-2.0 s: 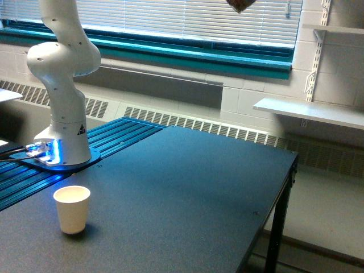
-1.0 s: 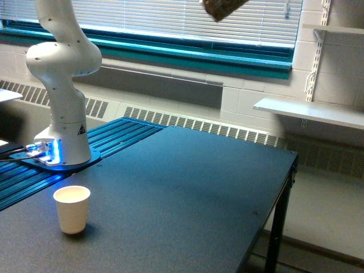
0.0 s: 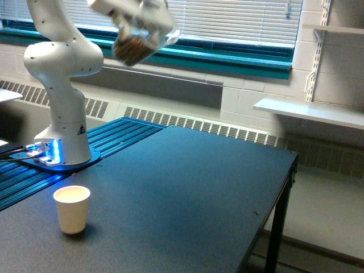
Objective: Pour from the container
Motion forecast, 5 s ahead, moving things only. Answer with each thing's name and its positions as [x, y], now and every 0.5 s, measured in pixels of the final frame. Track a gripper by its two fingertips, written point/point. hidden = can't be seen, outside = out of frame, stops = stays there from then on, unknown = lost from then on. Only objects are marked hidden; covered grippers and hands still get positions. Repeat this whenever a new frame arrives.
clear plastic cup: [146, 36] [121, 66] [104, 87] [93, 101] [84, 114] [77, 127] [73, 139] [71, 148] [70, 155] [68, 158] [68, 161]
brown almonds: [133, 49] [111, 78] [97, 98] [88, 110] [80, 120] [73, 131] [70, 141] [69, 148] [67, 153] [66, 157] [64, 160]
gripper: [147, 37]/[150, 38] [117, 76]/[120, 76] [101, 95]/[105, 95] [87, 110]/[91, 110] [80, 120]/[84, 120] [73, 130]/[77, 130] [71, 141]/[75, 141] [69, 148]/[72, 148] [69, 154]/[72, 154] [66, 157]/[69, 157] [63, 159]/[67, 159]

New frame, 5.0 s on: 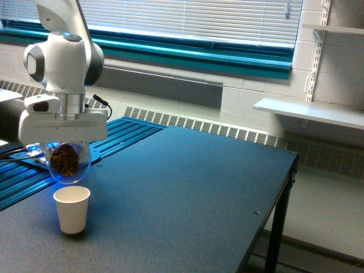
clear plastic cup: [68, 161] [71, 163] [67, 165] [67, 166] stops
brown almonds: [64, 160] [67, 163] [63, 168] [64, 172] [66, 173] [67, 174] [67, 176] [67, 177] [68, 181] [69, 185] [70, 190]
gripper: [63, 159]/[67, 159] [66, 161]/[70, 161] [62, 163]/[65, 163] [60, 165]/[63, 165] [63, 167]/[66, 167] [65, 167]/[68, 167] [64, 166]/[67, 166] [62, 166]/[65, 166] [64, 166]/[67, 166] [63, 165]/[66, 165] [61, 164]/[64, 164]

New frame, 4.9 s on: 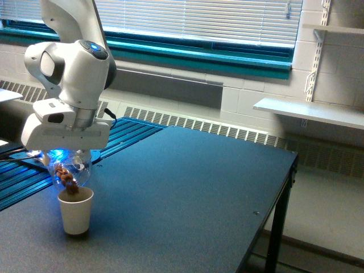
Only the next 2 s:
clear plastic cup: [69, 168] [71, 167] [72, 165] [74, 164] [76, 162]
brown almonds: [69, 188] [72, 196] [75, 204] [76, 208] [76, 208]
gripper: [61, 165]/[64, 165] [62, 164]/[65, 164] [63, 163]/[66, 163] [65, 162]/[68, 162] [66, 159]/[69, 158]

